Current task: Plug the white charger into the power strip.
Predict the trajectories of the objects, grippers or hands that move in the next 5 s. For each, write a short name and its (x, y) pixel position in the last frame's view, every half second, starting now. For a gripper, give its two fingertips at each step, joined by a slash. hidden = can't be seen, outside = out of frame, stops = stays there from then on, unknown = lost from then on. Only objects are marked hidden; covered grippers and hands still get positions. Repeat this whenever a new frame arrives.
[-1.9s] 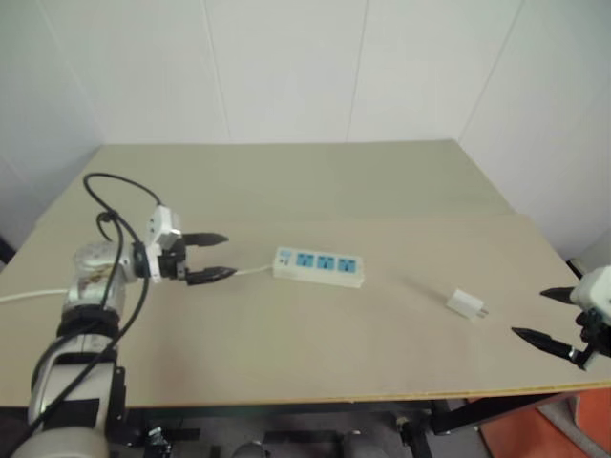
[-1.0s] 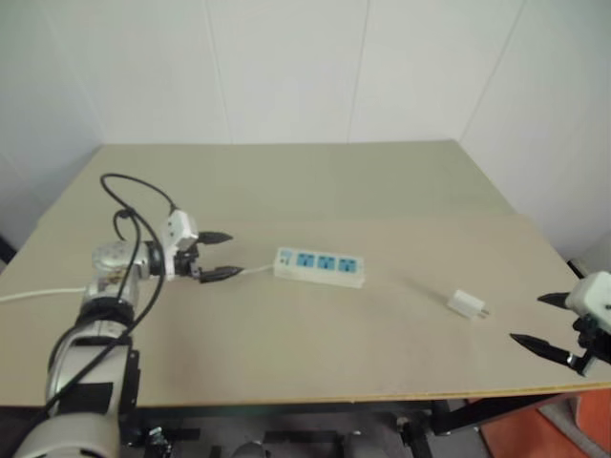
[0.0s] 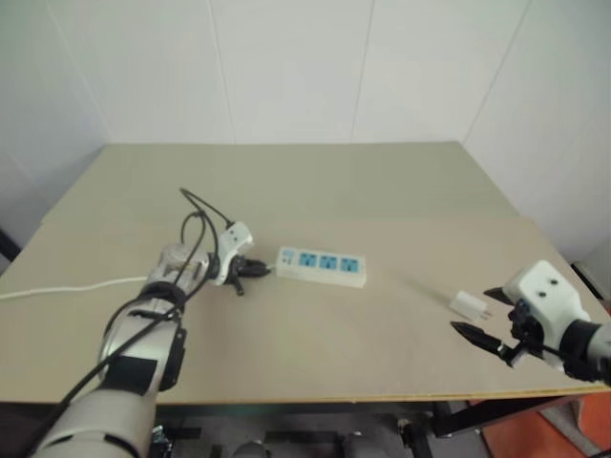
white power strip: (321, 267) (327, 242) (341, 273) (331, 278) (331, 278) (331, 278) (331, 278) (330, 279) (336, 299) (345, 314) (344, 316)
left gripper: (267, 265)/(271, 271) (275, 250)/(281, 254) (291, 292)/(297, 297) (284, 265)/(300, 289) (288, 264)/(301, 291) (293, 264)/(305, 294) (296, 266)/(308, 294) (299, 268)/(311, 295) (305, 281)/(310, 312) (312, 291)/(314, 325) (312, 293)/(313, 327)
right gripper: (483, 292)/(450, 323) (474, 290)/(441, 319) (462, 295)/(431, 322) (460, 298)/(430, 325) (457, 305)/(426, 333) (454, 310)/(423, 338) (451, 309)/(420, 335) (448, 307)/(416, 333) (476, 282)/(445, 312) (466, 280)/(447, 307) (466, 280)/(452, 314)

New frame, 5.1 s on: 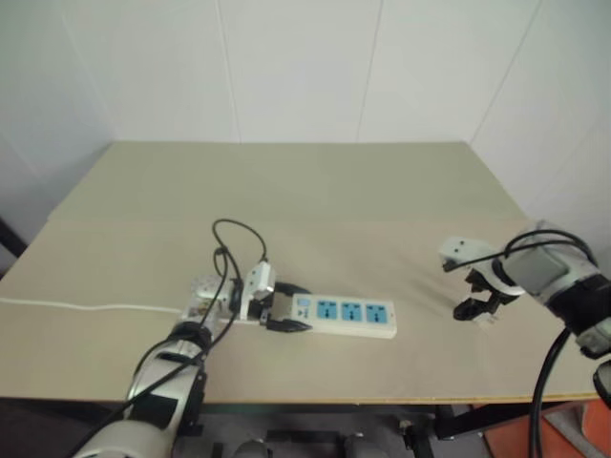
white power strip: (344, 316) (344, 316) (341, 316) (333, 313) (327, 312) (324, 313) (324, 313) (324, 313) (326, 316) stops
white charger: (476, 310) (480, 308) (416, 242) (342, 270) (315, 288) (306, 288) (305, 288) (308, 291) (311, 296) (310, 298) (311, 302)
left gripper: (312, 293)/(313, 327) (311, 293)/(313, 327) (309, 294)/(310, 327) (301, 292)/(304, 324) (295, 292)/(297, 325) (292, 293)/(294, 326) (291, 293)/(294, 326) (291, 293)/(294, 326) (295, 295)/(297, 329) (293, 298)/(296, 331) (294, 301)/(297, 334)
right gripper: (466, 281)/(453, 316) (468, 294)/(459, 309) (409, 235)/(398, 245) (337, 255)/(327, 270) (309, 274)/(303, 291) (302, 274)/(294, 290) (300, 273)/(293, 289) (304, 278)/(297, 294) (307, 282)/(300, 299) (306, 283)/(300, 301) (308, 287)/(301, 305)

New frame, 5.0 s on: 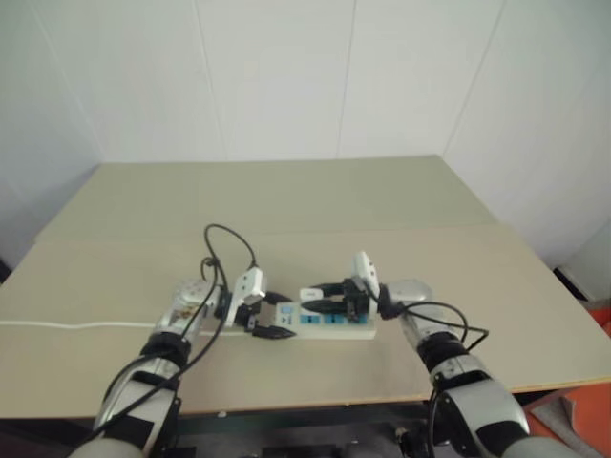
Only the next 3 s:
left gripper: (294, 301)/(297, 334) (293, 301)/(296, 335) (290, 299)/(292, 333) (277, 288)/(275, 326) (234, 286)/(228, 326) (237, 290)/(231, 329) (240, 284)/(235, 323)
right gripper: (308, 287)/(301, 305) (307, 287)/(302, 313) (309, 285)/(305, 322) (324, 288)/(323, 326) (426, 278)/(424, 318) (449, 291)/(450, 333) (463, 284)/(456, 325)

